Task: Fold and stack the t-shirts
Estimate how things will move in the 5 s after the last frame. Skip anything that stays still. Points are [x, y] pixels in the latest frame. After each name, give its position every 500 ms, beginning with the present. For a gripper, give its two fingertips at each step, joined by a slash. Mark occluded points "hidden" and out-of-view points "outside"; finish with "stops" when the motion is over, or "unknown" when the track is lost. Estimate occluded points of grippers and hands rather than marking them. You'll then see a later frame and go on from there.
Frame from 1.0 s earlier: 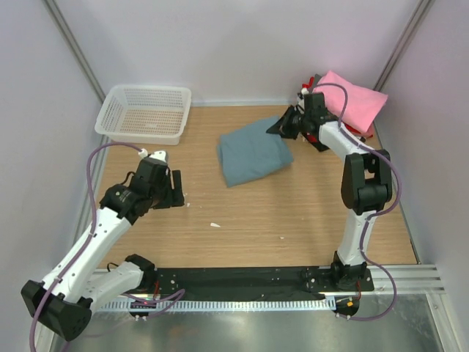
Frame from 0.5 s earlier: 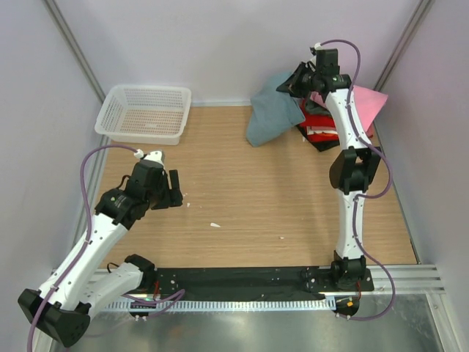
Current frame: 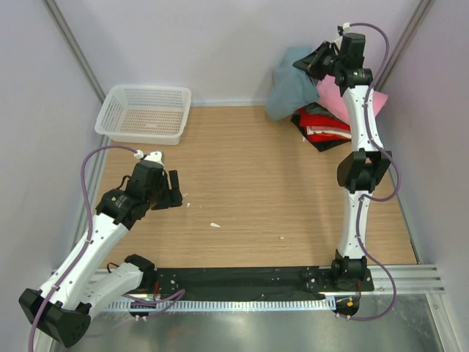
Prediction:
folded blue-gray t-shirt: [292, 84] [315, 92] [337, 101] [341, 102] stops
robot's left gripper: [161, 199]/[181, 197] [162, 199]/[182, 197] [163, 200]/[183, 197] [165, 200]/[184, 198] [163, 200]/[186, 197] [160, 198]/[184, 196] [145, 189]/[173, 184] [146, 186]/[170, 184] [147, 179]/[170, 177] [146, 174]/[170, 173] [146, 174]/[170, 172]
robot's right gripper: [293, 66]/[294, 66] [346, 43]/[347, 44] [362, 90]/[365, 104] [374, 103]/[384, 123] [406, 102]/[419, 126] [385, 119]/[399, 140] [276, 173]/[295, 181] [266, 198]/[290, 198] [270, 193]/[295, 189] [300, 179]/[328, 181] [333, 183]/[357, 192]

